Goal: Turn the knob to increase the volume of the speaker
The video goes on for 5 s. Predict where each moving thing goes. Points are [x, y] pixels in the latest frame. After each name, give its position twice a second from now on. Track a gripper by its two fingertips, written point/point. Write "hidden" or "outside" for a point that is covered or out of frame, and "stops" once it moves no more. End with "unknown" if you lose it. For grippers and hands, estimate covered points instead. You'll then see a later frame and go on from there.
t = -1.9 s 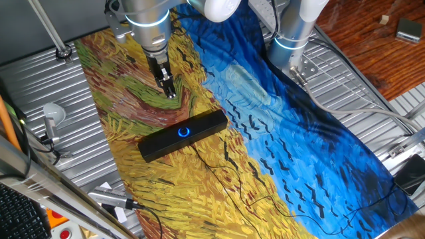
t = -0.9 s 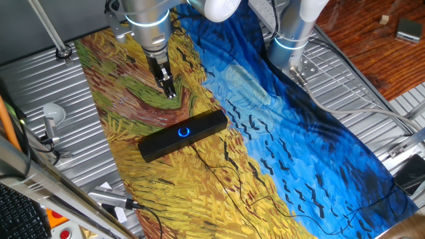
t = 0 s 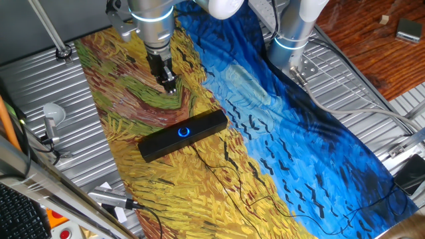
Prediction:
gripper: [169, 93]/[159, 81] [165, 88]/[163, 87] [164, 88]/[164, 88] [163, 88]/[163, 88] [162, 88]/[162, 88] [168, 94]/[167, 94] [180, 103]/[172, 105] [181, 104]/[174, 105] [190, 102]/[180, 106] [196, 115]/[184, 119] [192, 122]/[182, 125]

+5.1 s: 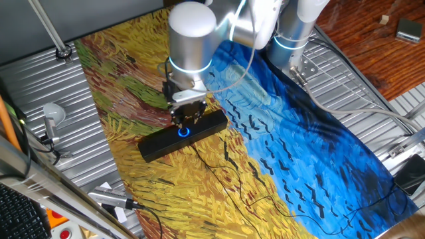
gripper: [192, 122]/[182, 125] [195, 120]/[180, 125] [196, 120]/[179, 125] [196, 119]/[179, 125] [194, 123]/[178, 128] [192, 125]/[177, 130] [190, 127]/[179, 130] stops

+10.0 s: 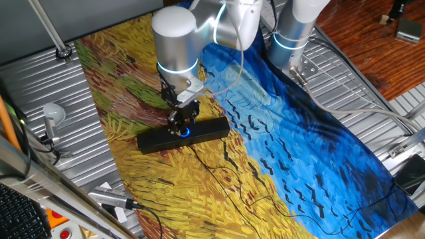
small tan block: [384, 20] [384, 20] [384, 20] [384, 20] [384, 19] [386, 18] [397, 17] [409, 20] [416, 23] [416, 27] [415, 28]

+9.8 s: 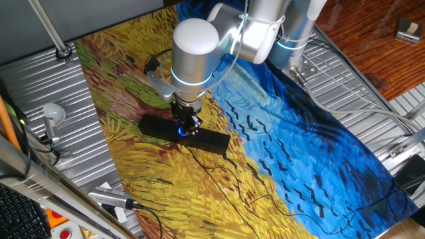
gripper: [187, 131]/[181, 125] [190, 133]/[178, 122] [191, 131]/[177, 124] [192, 127]/[176, 128] [191, 124]/[177, 131] stops

